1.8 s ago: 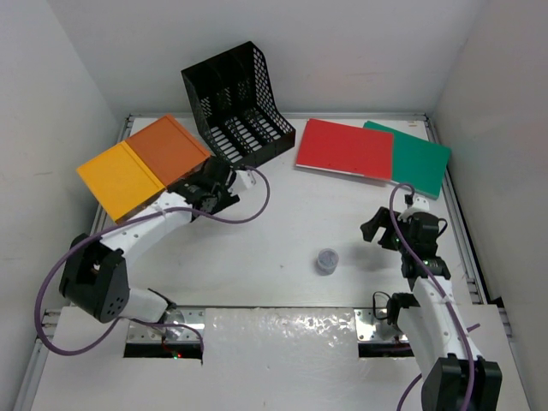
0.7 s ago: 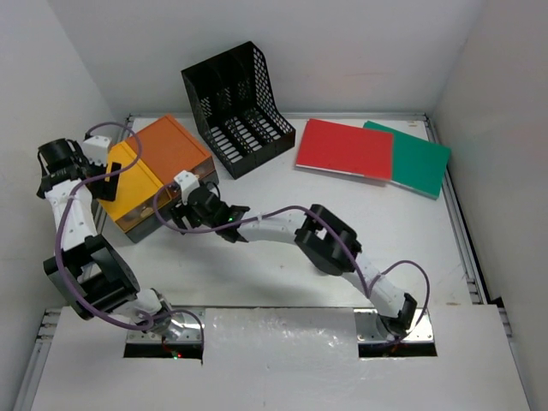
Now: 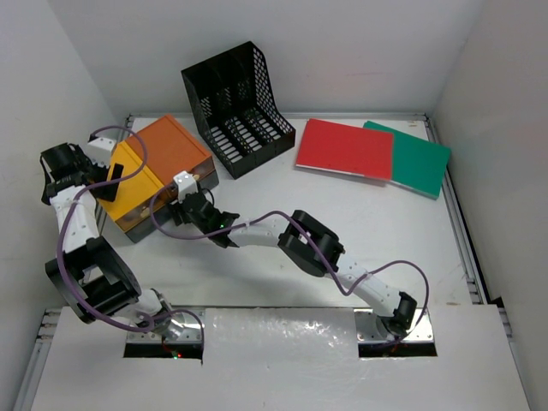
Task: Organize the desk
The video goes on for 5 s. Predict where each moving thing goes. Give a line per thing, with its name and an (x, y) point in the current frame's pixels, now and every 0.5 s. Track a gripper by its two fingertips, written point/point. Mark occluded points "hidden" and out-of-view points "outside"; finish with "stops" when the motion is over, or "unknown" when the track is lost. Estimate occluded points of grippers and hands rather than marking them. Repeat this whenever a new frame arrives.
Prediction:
small clear round jar: hidden hidden hidden hidden hidden (327, 261) (327, 260) hidden (213, 222) (210, 221) (208, 220)
wide translucent drawer: (157, 190) (157, 190) (157, 190) (180, 217) (191, 230) stops
robot's left gripper: (86, 181)/(113, 189) (86, 180)/(113, 189) (86, 179)/(113, 188) (85, 180)/(112, 189) (84, 183)/(111, 191) (95, 186)/(121, 195) (98, 188)/(124, 197) stops
robot's right gripper: (172, 206)/(188, 196) (173, 208)/(184, 201) (174, 209)/(184, 204) (199, 238)/(208, 232) (212, 253)/(236, 230) (318, 251)/(346, 238) (321, 261)/(346, 250) (299, 241)/(315, 232) (195, 200)/(208, 187) (200, 224)/(216, 206) (202, 213)/(223, 188)

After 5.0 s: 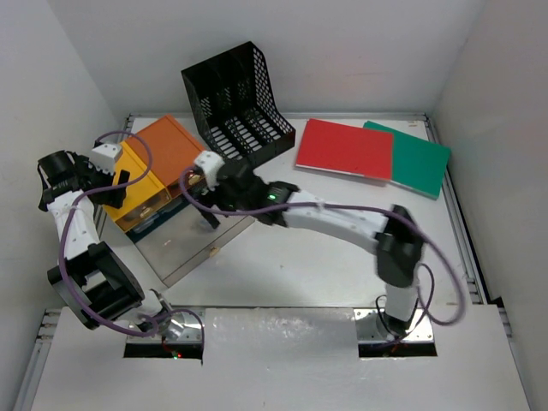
small clear round jar: (208, 220) (208, 220) (194, 204) hidden hidden hidden hidden hidden hidden hidden hidden
wide translucent drawer: (191, 230) (191, 230) (174, 210) (160, 196) (153, 189) stops
red folder: (346, 150) (346, 150) (346, 150) (346, 150) (346, 150) (346, 150) (346, 150) (346, 147) (341, 136) (332, 105) (283, 76)
robot's right gripper: (205, 212)/(226, 187) (242, 241)/(242, 241) (203, 219)/(204, 219) (185, 190)/(186, 190) (232, 196)/(250, 189) (327, 172)/(342, 188) (330, 157)/(333, 175) (331, 162)/(331, 163) (334, 158)/(336, 160) (338, 148)/(341, 148) (302, 118)/(305, 116)

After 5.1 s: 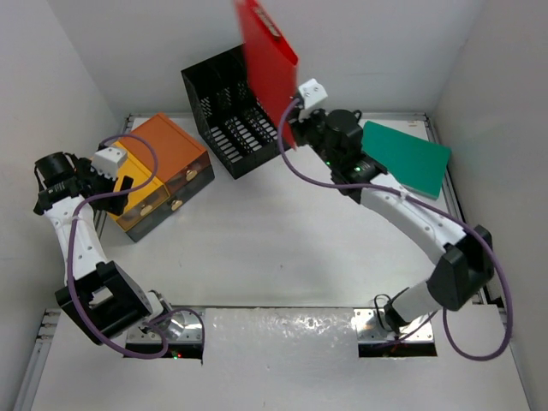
red folder: (270, 72) (235, 78) (211, 83) (208, 101) (213, 111) stops
green folder: (400, 159) (400, 159) (400, 159) (400, 159) (400, 159) (400, 159) (400, 159) (399, 158) (398, 156) (390, 147) (385, 146)
robot's left gripper: (101, 189)/(128, 200) (99, 189)/(126, 200) (101, 192)/(127, 203) (100, 191)/(126, 202) (100, 190)/(126, 201) (103, 191)/(129, 203) (143, 163)/(165, 181) (250, 150)/(263, 175) (280, 163)/(290, 187) (290, 167)/(299, 190) (291, 164)/(300, 187)
robot's right gripper: (289, 114)/(292, 112) (249, 117)/(251, 115) (231, 118)/(234, 117) (231, 132)/(233, 131) (233, 149)/(247, 140) (329, 130)/(357, 134) (407, 188)/(420, 208) (426, 190)/(438, 209) (423, 178)/(437, 195) (423, 181)/(426, 186) (417, 182)/(417, 182)

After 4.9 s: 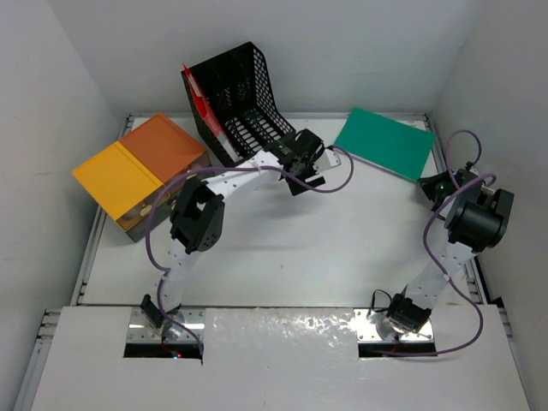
green folder: (384, 145) (386, 150) (387, 150) (387, 150) (386, 149) (384, 151) (383, 157) (377, 159) (371, 158) (365, 156) (355, 138)
robot's left gripper: (290, 166)/(299, 189) (318, 171)/(319, 195) (346, 169)/(345, 192) (338, 163)/(338, 187) (334, 159)/(335, 182) (334, 160)/(336, 183) (356, 151)/(353, 177) (367, 169)/(362, 194) (374, 174)/(374, 177) (364, 166)/(366, 168) (340, 119)/(343, 120)
robot's right gripper: (419, 181)/(419, 181) (397, 204)/(397, 204) (410, 190)/(414, 199) (414, 176)/(418, 186) (404, 174)/(408, 184) (402, 177)/(402, 178) (401, 179)/(401, 179) (400, 180)/(401, 180) (401, 170)/(402, 171) (427, 134)/(450, 148) (372, 142)/(400, 144)

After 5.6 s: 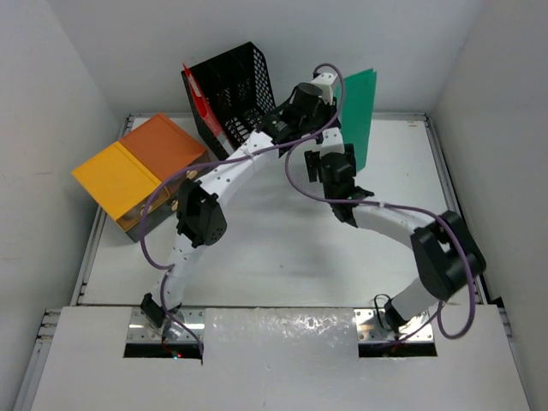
red folder: (211, 114) (211, 114) (211, 114) (211, 114) (211, 114) (211, 114) (211, 114) (211, 114) (211, 114) (210, 113) (193, 106)
green folder: (354, 120) (356, 120) (358, 120) (363, 126) (355, 124) (347, 123) (308, 81) (274, 59) (244, 50) (231, 54) (233, 68)
black mesh file rack: (239, 110) (239, 110) (239, 110) (239, 110) (239, 110) (239, 110) (239, 110) (239, 110) (239, 110) (239, 110) (227, 108)
robot's left gripper: (339, 127)/(342, 127) (333, 121)/(336, 121) (335, 133)/(349, 136) (332, 117)/(356, 127) (320, 72)/(344, 83) (222, 49)/(259, 64) (105, 74)/(147, 77) (88, 94)/(129, 96) (89, 99)/(128, 102) (90, 100)/(128, 102) (100, 111)/(135, 114)
robot's right gripper: (318, 162)/(343, 157) (330, 145)/(337, 146) (345, 153)/(348, 154) (352, 173)/(356, 173) (354, 174)/(358, 174) (351, 146)/(355, 146) (329, 88)/(333, 86) (298, 66)/(301, 64) (269, 65)/(272, 63) (257, 70)/(260, 68) (255, 90)/(258, 88)

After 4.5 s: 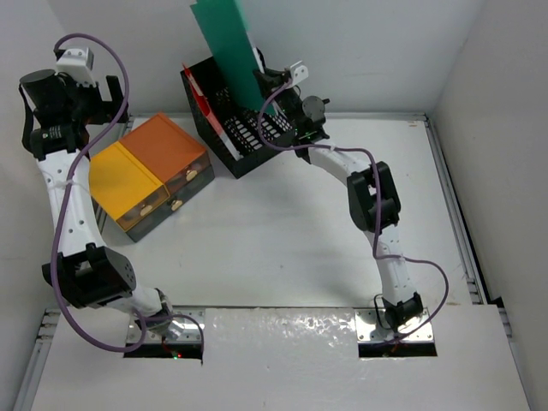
red folder: (211, 113) (194, 106) stops
green folder: (231, 53) (233, 67) (226, 84) (221, 86) (226, 86) (227, 80) (228, 78) (231, 90) stops
black mesh file rack: (240, 110) (227, 108) stops
robot's left gripper: (90, 100)/(127, 102) (100, 110)/(135, 113) (112, 117)/(145, 121) (126, 121)/(157, 127) (128, 126)/(158, 134) (128, 126)/(159, 134) (130, 129)/(159, 138) (132, 135)/(161, 142) (124, 127)/(155, 135) (117, 175)/(152, 184) (109, 230)/(145, 235)
robot's right gripper: (257, 69)/(260, 67) (255, 88)/(258, 86) (247, 109)/(251, 107) (231, 99)/(246, 93) (239, 78)/(242, 77) (231, 74)/(234, 73) (232, 83)/(235, 82) (238, 105)/(241, 103) (252, 123)/(281, 111) (339, 195)/(369, 195) (364, 225)/(395, 233)

